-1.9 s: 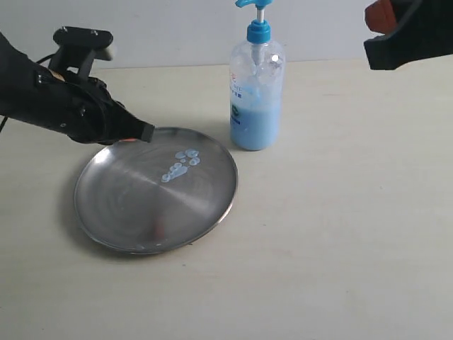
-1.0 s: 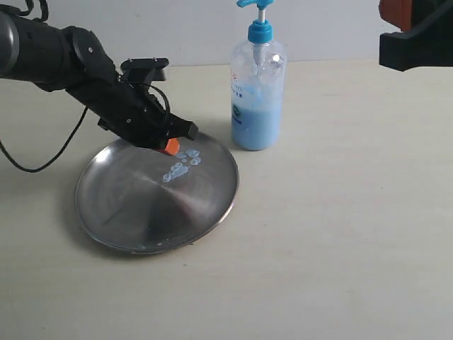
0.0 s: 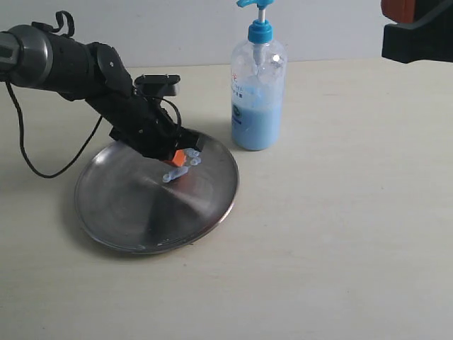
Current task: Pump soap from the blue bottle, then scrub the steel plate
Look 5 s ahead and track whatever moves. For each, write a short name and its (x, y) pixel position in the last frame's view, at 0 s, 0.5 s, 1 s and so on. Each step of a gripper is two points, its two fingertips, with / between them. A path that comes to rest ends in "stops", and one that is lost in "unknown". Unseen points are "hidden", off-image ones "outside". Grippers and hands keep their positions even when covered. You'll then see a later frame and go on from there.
robot's left gripper: (186, 162)/(186, 162) (200, 155)/(200, 155) (179, 163)/(180, 163) (191, 149)/(191, 149) (204, 160)/(204, 160) (179, 166)/(180, 166) (170, 168)/(171, 168) (170, 175)/(170, 175) (207, 154)/(208, 154) (178, 154)/(179, 155) (178, 170)/(178, 170)

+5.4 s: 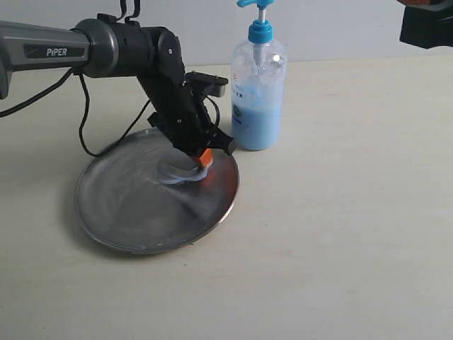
robot's left gripper: (212, 162)/(212, 162) (178, 156)/(179, 156) (211, 163)/(211, 163) (184, 154)/(184, 155) (210, 168)/(210, 168) (177, 159)/(177, 160) (181, 180)/(182, 180) (215, 166)/(215, 166) (174, 154)/(174, 155) (198, 180)/(198, 180) (189, 157)/(190, 157)

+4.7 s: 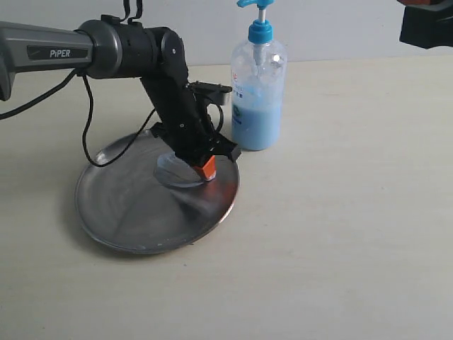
robot's left gripper: (213, 177)/(214, 177) (185, 144)/(185, 144) (167, 102)/(167, 103) (107, 123)/(108, 123) (23, 122)/(24, 122) outside outside outside outside outside outside
robot's right gripper: outside outside outside (398, 4)/(399, 3) (400, 48)/(400, 48) outside outside stops

